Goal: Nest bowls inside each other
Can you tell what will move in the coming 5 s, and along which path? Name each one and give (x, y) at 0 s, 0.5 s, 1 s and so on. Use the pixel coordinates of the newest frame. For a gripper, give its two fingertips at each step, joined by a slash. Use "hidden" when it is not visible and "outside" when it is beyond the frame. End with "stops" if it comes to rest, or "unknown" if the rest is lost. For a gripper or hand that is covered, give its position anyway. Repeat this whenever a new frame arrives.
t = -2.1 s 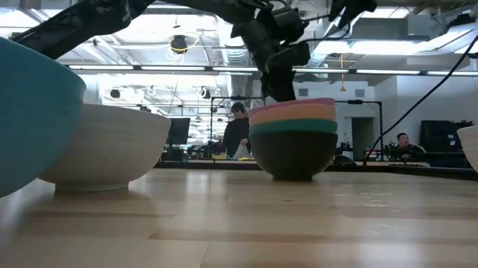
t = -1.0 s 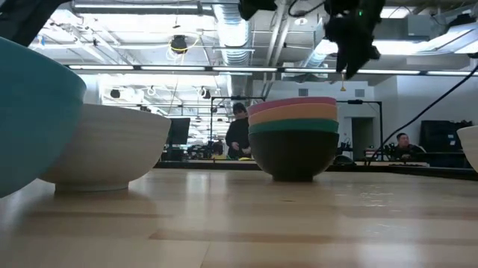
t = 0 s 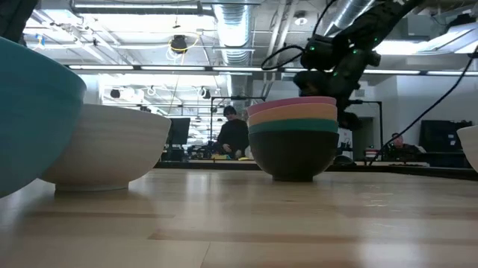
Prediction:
black bowl: (294, 156) (269, 155) (264, 155) stops
green bowl: (294, 144) (269, 141) (264, 141) stops
orange bowl: (293, 130) (269, 126) (264, 125) stops
pink bowl: (292, 124) (269, 113) (264, 111) stops
white bowl: (94, 147) (94, 147) (94, 147) (94, 147) (94, 147) (94, 147) (98, 147) (91, 144) (106, 102) (181, 7) (229, 29)
robot's left gripper: outside outside outside (155, 30)/(155, 30) (100, 83)/(97, 79) (85, 106)/(77, 96) (93, 127)/(88, 119) (97, 151)/(90, 146) (122, 136)/(122, 136) (186, 39)/(186, 39) (245, 61)/(245, 61)
robot's right gripper: (310, 138)/(310, 138) (293, 136)/(294, 137) (287, 83)/(290, 86) (388, 76)/(392, 79) (433, 67)/(439, 71) (441, 58)/(449, 65) (437, 58)/(447, 65) (436, 56)/(446, 64) (436, 56)/(447, 64) (435, 57)/(445, 64) (404, 57)/(415, 61)

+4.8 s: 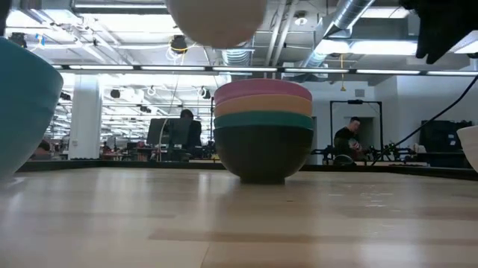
black bowl: (264, 155) (264, 155) (261, 155) (252, 154) (233, 153) (222, 153) (223, 153) (223, 153) (223, 153) (228, 153) (233, 153)
green bowl: (264, 141) (264, 141) (261, 141) (251, 141) (233, 140) (222, 139) (223, 139) (223, 139) (223, 139) (228, 140) (233, 140)
orange bowl: (264, 125) (264, 125) (260, 126) (251, 126) (232, 125) (222, 123) (223, 123) (223, 123) (223, 123) (228, 124) (233, 124)
pink bowl: (264, 111) (264, 111) (260, 113) (250, 113) (232, 110) (222, 107) (223, 108) (223, 108) (223, 109) (228, 110) (232, 110)
white bowl: (217, 10) (246, 56) (246, 59) (241, 77) (231, 98) (223, 93) (222, 93) (223, 99) (223, 104) (228, 104) (232, 104)
robot's left gripper: (224, 34)/(224, 34) (250, 81)/(250, 81) (247, 83)/(247, 83) (260, 94)/(260, 94) (241, 112)/(241, 112) (230, 109)/(230, 109) (229, 110)/(228, 109) (232, 93)/(230, 85) (233, 100)/(232, 95) (236, 104)/(236, 103) (236, 100)/(234, 95)
robot's right gripper: (420, 58)/(430, 64) (381, 39)/(391, 49) outside/(391, 22) outside/(378, 19) (342, 12)/(346, 36) (338, 25)/(342, 47) (353, 44)/(359, 64) (354, 53)/(360, 71) (355, 32)/(360, 50) (359, 46)/(365, 63) (365, 53)/(372, 69)

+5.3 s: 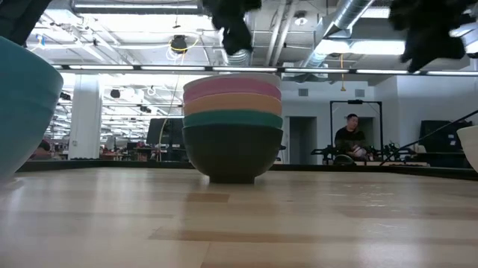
cream bowl: (477, 156) (477, 156) (477, 156) (477, 156) (477, 156) (477, 156) (477, 155) (467, 151) (410, 133) (333, 69) (285, 50)
robot's left gripper: (252, 52)/(250, 41) (267, 20)/(264, 9) (266, 21)/(264, 9) (267, 21)/(265, 10) (264, 23)/(261, 12) (262, 25)/(258, 14) (262, 27)/(259, 17) (261, 30)/(259, 20) (256, 35)/(254, 26) (246, 11)/(243, 3) (210, 10)/(209, 7)
robot's right gripper: (399, 63)/(406, 74) outside outside outside outside (467, 143)/outside outside outside (442, 148)/(442, 148) (354, 70)/(356, 71) (279, 61)/(281, 63)

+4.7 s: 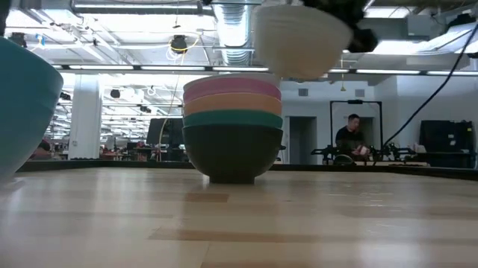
cream bowl: (302, 43) (274, 54) (247, 64) (234, 80) (233, 91) stops
robot's left gripper: outside (197, 16)/(196, 13) (181, 21)/(181, 18) (187, 18)/(187, 15) (187, 18)/(187, 16) (186, 19)/(186, 17) (187, 18)/(186, 15) (123, 76)/(122, 73) (7, 83)/(3, 79) outside outside
robot's right gripper: (325, 64)/(326, 64) (267, 66)/(268, 67) (262, 79)/(265, 80) (261, 78)/(264, 81) (258, 79)/(267, 86) (265, 85)/(272, 90) (255, 53)/(265, 60) (266, 28)/(274, 33) stops

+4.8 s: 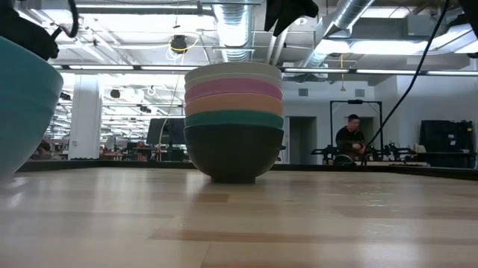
black bowl: (234, 153) (234, 153) (234, 153) (234, 153) (234, 153) (229, 153) (216, 153) stops
green bowl: (234, 140) (234, 140) (234, 140) (234, 140) (234, 140) (229, 139) (216, 138) stops
orange bowl: (234, 124) (234, 124) (234, 124) (234, 124) (234, 124) (229, 124) (216, 122) stops
pink bowl: (234, 110) (234, 110) (234, 110) (234, 110) (234, 110) (228, 109) (216, 107) stops
white bowl: (233, 104) (233, 104) (233, 104) (233, 104) (233, 104) (227, 101) (215, 97) stops
cream bowl: (233, 95) (233, 95) (233, 95) (233, 95) (233, 95) (227, 92) (215, 87) stops
black bowl: hidden hidden hidden (138, 11) (222, 57) (223, 50) (213, 77) (212, 82) (212, 83) (213, 81) (214, 78)
robot's left gripper: outside outside outside (132, 31)/(132, 31) (220, 62)/(220, 62) (226, 74)/(226, 74) (212, 89)/(212, 89) (218, 73)/(218, 68) (220, 58)/(219, 52) (222, 70)/(222, 68) (227, 73)/(227, 73)
robot's right gripper: (267, 31)/(276, 36) (268, 31)/(276, 36) (275, 36)/(283, 40) (293, 49)/(300, 50) (324, 34)/(333, 40) (332, 44)/(342, 49) (336, 43)/(346, 48) (337, 45)/(346, 50) stops

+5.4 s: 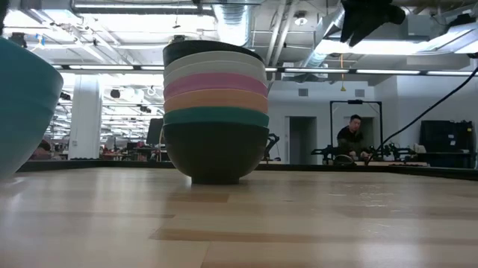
light blue bowl: (0, 116) (0, 116) (0, 116) (0, 116) (0, 118) (84, 84) (169, 49) (207, 37) (210, 61) (211, 71) (211, 72)
robot's left gripper: (226, 9)/(226, 6) (114, 7)/(112, 1) outside outside (4, 132)/outside (148, 10)/(148, 9) (209, 57)/(209, 57) (209, 58)/(209, 58) (216, 71)/(216, 70) (209, 69)/(209, 66) (204, 67)/(203, 64)
robot's right gripper: (342, 44)/(351, 48) (348, 31)/(356, 37) (343, 33)/(351, 38) (344, 32)/(352, 38) (352, 36)/(360, 41) (366, 35)/(374, 39) stops

